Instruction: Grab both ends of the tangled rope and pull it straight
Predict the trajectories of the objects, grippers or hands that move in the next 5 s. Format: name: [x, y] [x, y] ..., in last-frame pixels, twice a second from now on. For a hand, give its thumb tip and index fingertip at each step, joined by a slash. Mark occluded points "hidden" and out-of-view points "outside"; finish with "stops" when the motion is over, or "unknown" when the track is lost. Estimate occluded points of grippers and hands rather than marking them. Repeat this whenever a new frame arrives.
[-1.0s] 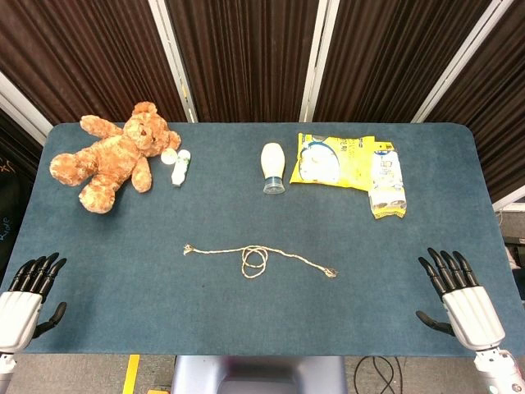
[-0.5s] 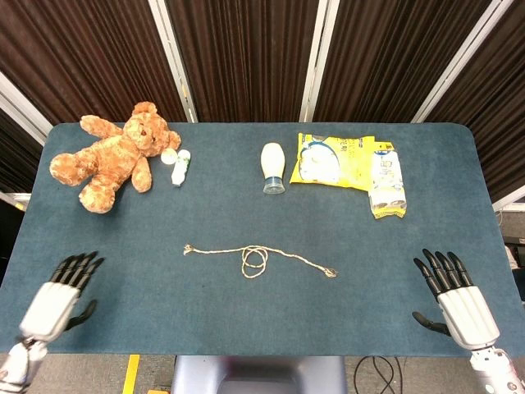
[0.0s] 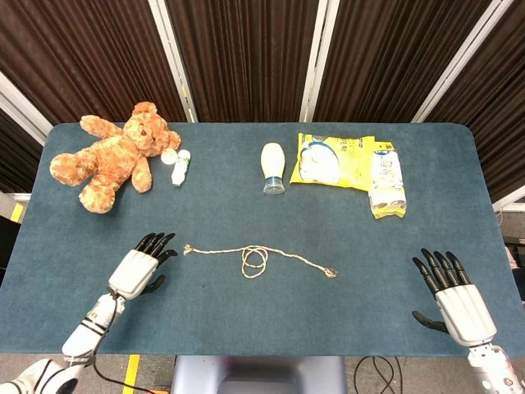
beige rope: [259, 258] [259, 258] [259, 258] [259, 258] [259, 258] [255, 258] [251, 258] [249, 257] [249, 257] [252, 257] [264, 255]
left robot hand: [163, 276]/[176, 254] [180, 261]/[189, 245] [189, 255]/[195, 244] [188, 254]/[192, 248] [186, 254]/[191, 248] [178, 256]/[182, 250] [170, 255]/[174, 249] [167, 254]/[171, 248] [166, 253]/[170, 247] [162, 252]/[166, 247] [146, 249]/[149, 244]
right robot hand: [413, 312]/[413, 258] [412, 312]/[411, 258] [412, 312]/[411, 258] [413, 311]/[412, 257] [405, 310]/[400, 258] [375, 297]/[363, 269] [339, 283]/[330, 262] [330, 275]/[324, 261] [327, 274]/[323, 264] [337, 270]/[333, 261] [380, 252]/[377, 245]

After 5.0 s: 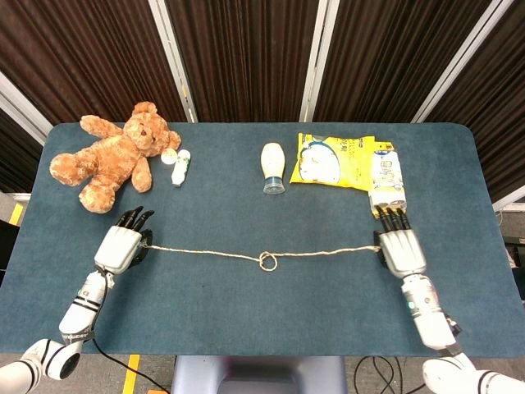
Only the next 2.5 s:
beige rope: [264, 255] [277, 251] [286, 248] [287, 255] stops
left robot hand: [146, 249]/[149, 244] [131, 250]/[135, 245] [128, 252]/[131, 247] [133, 255]/[136, 250] [132, 256]/[139, 227] [116, 258]/[122, 220]
right robot hand: [380, 252]/[377, 245] [424, 248]/[422, 240] [443, 251]/[442, 245] [441, 257]/[439, 251] [443, 259]/[439, 230] [444, 264]/[440, 222]

